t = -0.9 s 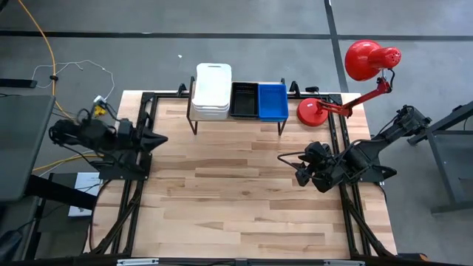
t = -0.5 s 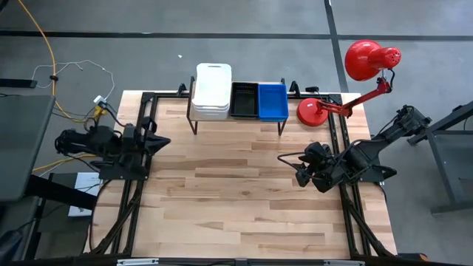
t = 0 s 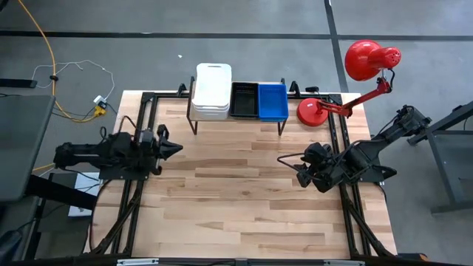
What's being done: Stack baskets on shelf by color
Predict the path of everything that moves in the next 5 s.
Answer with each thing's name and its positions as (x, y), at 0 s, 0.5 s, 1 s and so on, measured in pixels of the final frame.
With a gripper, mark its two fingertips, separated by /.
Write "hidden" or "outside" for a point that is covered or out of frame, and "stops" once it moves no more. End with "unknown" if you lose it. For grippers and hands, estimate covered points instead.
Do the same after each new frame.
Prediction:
robot's right gripper: (294, 165)/(300, 159) (298, 167)/(304, 162) (304, 168)/(304, 168) (302, 145)/(302, 145) (298, 147)/(298, 147) stops

